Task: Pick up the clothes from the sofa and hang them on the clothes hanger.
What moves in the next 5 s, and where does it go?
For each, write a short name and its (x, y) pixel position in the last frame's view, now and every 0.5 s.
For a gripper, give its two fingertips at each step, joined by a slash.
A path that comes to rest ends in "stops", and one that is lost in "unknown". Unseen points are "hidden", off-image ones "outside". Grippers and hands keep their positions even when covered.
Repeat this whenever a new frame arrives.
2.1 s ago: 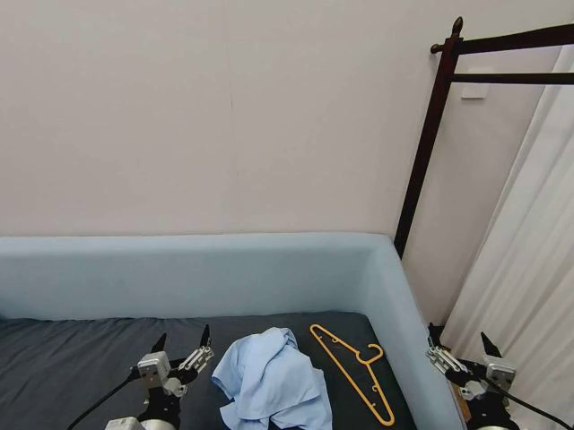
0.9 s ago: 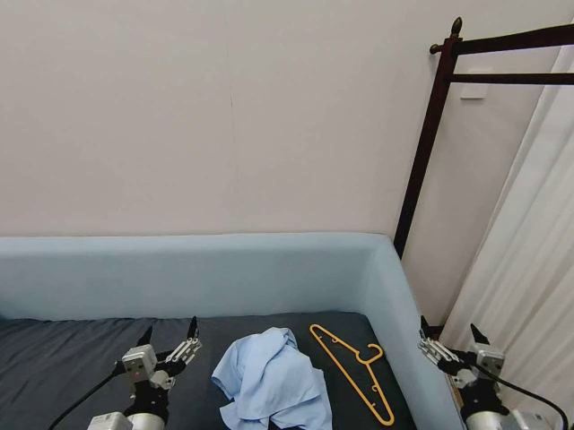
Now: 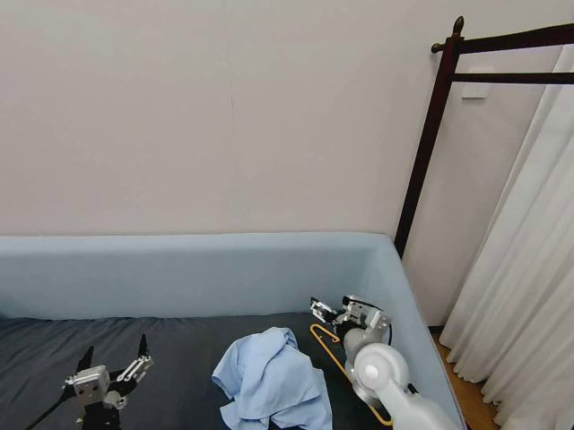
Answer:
light blue shirt: (273, 383) (273, 383) (273, 383) (272, 382) (271, 382) (284, 355) (307, 312) (313, 324) (317, 353) (317, 370) (317, 370)
robot's left gripper: (93, 350)/(141, 338) (81, 351)/(131, 337) (81, 354)/(132, 340) (81, 355)/(131, 340) (84, 353)/(133, 338) (87, 350)/(135, 336) (87, 349)/(135, 335) (90, 350)/(138, 335) (87, 348)/(137, 333) (85, 348)/(134, 333) (81, 349)/(131, 333)
robot's right gripper: (340, 312)/(315, 299) (310, 354)/(284, 341) (316, 366)/(293, 354) (308, 364)/(297, 358) (304, 355)/(304, 355) (310, 296)/(310, 296) (319, 219)/(319, 219) (327, 207)/(327, 207) (319, 365)/(319, 365) (293, 408)/(280, 410) (345, 359)/(321, 348)

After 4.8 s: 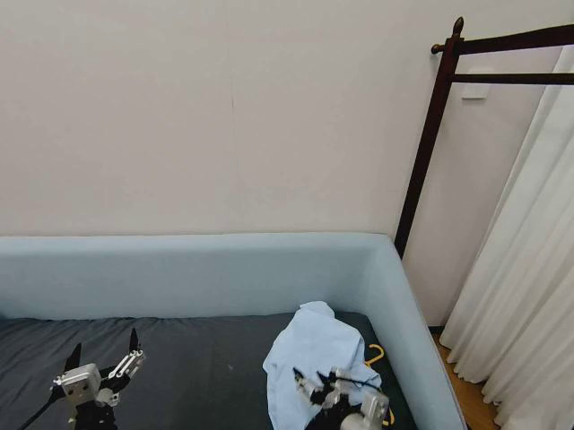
light blue shirt: (317, 370) (317, 370) (317, 370) (317, 370) (316, 367) (311, 331) (302, 283) (308, 295) (302, 360) (300, 371) (300, 375)
robot's left gripper: (81, 348)/(131, 332) (72, 350)/(123, 334) (73, 351)/(124, 335) (77, 352)/(127, 336) (76, 350)/(125, 335) (77, 353)/(126, 337) (71, 352)/(120, 336) (71, 352)/(120, 335) (64, 354)/(114, 336) (67, 353)/(117, 336) (69, 353)/(119, 337)
robot's right gripper: (319, 374)/(298, 369) (364, 348)/(342, 332) (361, 344)/(346, 334) (354, 337)/(351, 335) (349, 321)/(348, 321) (315, 249)/(315, 249) (321, 153)/(321, 153) (324, 164)/(324, 164) (282, 358)/(282, 358) (280, 412)/(270, 415) (338, 364)/(315, 352)

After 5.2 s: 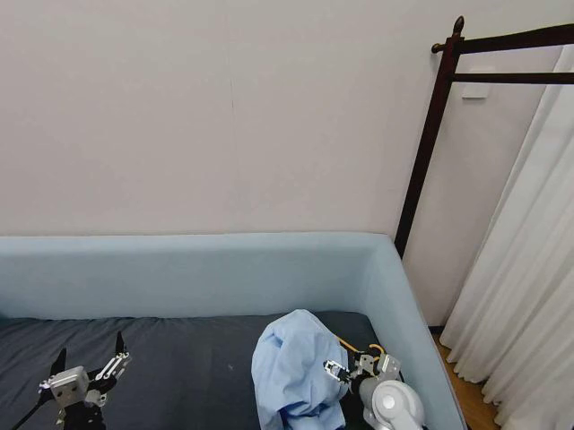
light blue shirt: (300, 375) (300, 375) (300, 375) (302, 369) (339, 317) (377, 312) (344, 372) (329, 384) (327, 388) (322, 392) (322, 392)
robot's left gripper: (67, 352)/(117, 336) (58, 351)/(109, 335) (63, 350)/(114, 334) (70, 347)/(120, 332) (68, 344)/(118, 329) (73, 344)/(122, 328) (56, 352)/(108, 335) (44, 359)/(98, 340) (47, 360)/(101, 341) (48, 357)/(102, 339) (55, 355)/(107, 337)
robot's right gripper: (352, 379)/(327, 362) (342, 394)/(325, 382) (337, 382)/(333, 379) (332, 324)/(332, 324) (356, 213)/(356, 213) (406, 150)/(406, 150) (297, 285)/(297, 285) (261, 341)/(251, 341) (260, 357)/(231, 351) (287, 390)/(252, 391) (316, 373)/(283, 374)

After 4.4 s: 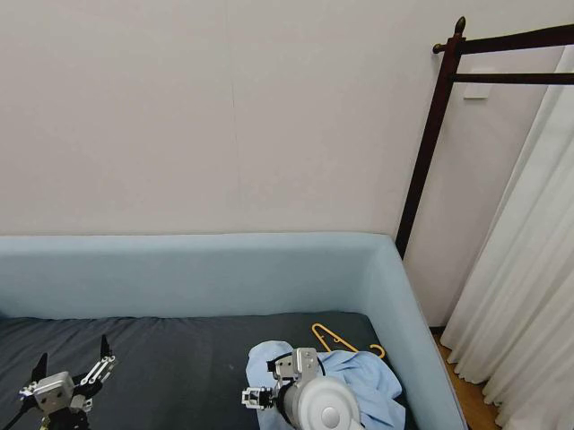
light blue shirt: (322, 392) (322, 392) (322, 392) (322, 392) (322, 392) (323, 386) (329, 345) (331, 274) (352, 248) (338, 364) (336, 382)
robot's left gripper: (47, 357)/(101, 339) (54, 355)/(107, 338) (57, 356)/(109, 338) (52, 360)/(105, 341) (53, 360)/(105, 341) (54, 357)/(106, 339) (54, 355)/(106, 337) (49, 354)/(102, 335) (58, 353)/(110, 334) (42, 356)/(96, 336) (50, 357)/(103, 338)
robot's right gripper: (282, 391)/(247, 392) (298, 380)/(264, 379) (338, 356)/(311, 367) (335, 384)/(313, 392) (322, 400)/(317, 402) (315, 386)/(315, 386) (314, 221)/(314, 221) (341, 117)/(340, 117) (362, 70)/(362, 70) (318, 307)/(318, 307) outside

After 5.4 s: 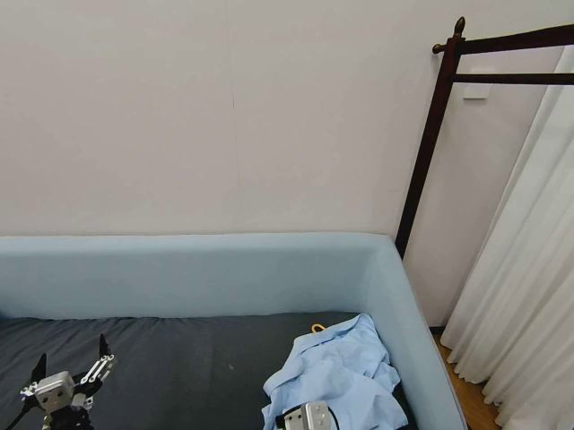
robot's left gripper: (46, 358)/(99, 338) (48, 358)/(101, 339) (37, 366)/(93, 346) (32, 373)/(89, 352) (42, 368)/(96, 348) (46, 365)/(99, 346) (45, 364)/(98, 345) (36, 364)/(91, 344) (45, 360)/(98, 340) stops
robot's right gripper: outside (318, 352)/(291, 361) (335, 332)/(314, 344) (338, 348)/(321, 362) (338, 355)/(328, 362) (331, 352)/(331, 352) (320, 314)/(320, 314) (332, 251)/(332, 250) (326, 371)/(326, 371) outside (343, 404)/(315, 401)

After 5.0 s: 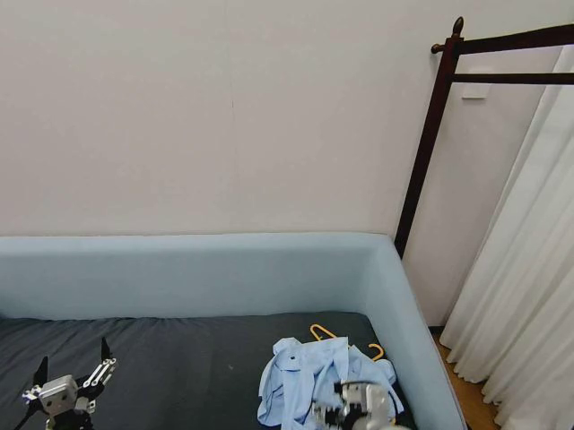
light blue shirt: (326, 388) (326, 388) (326, 388) (326, 388) (326, 384) (326, 363) (319, 347) (314, 344) stops
robot's left gripper: (48, 361)/(101, 342) (48, 365)/(103, 347) (44, 371)/(100, 351) (48, 370)/(103, 350) (51, 368)/(104, 348) (125, 350)/(162, 342) (202, 370)/(227, 380) (230, 368)/(253, 374) (261, 369)/(284, 371) (266, 360)/(273, 360) (259, 359)/(259, 359)
robot's right gripper: (343, 404)/(315, 401) (357, 337)/(332, 332) (356, 346)/(339, 341) (347, 346)/(344, 346) (348, 344)/(348, 344) (330, 269)/(330, 269) (311, 242)/(311, 243) (296, 236)/(296, 236) (295, 235)/(295, 235) (296, 234)/(296, 234) (302, 231)/(301, 231)

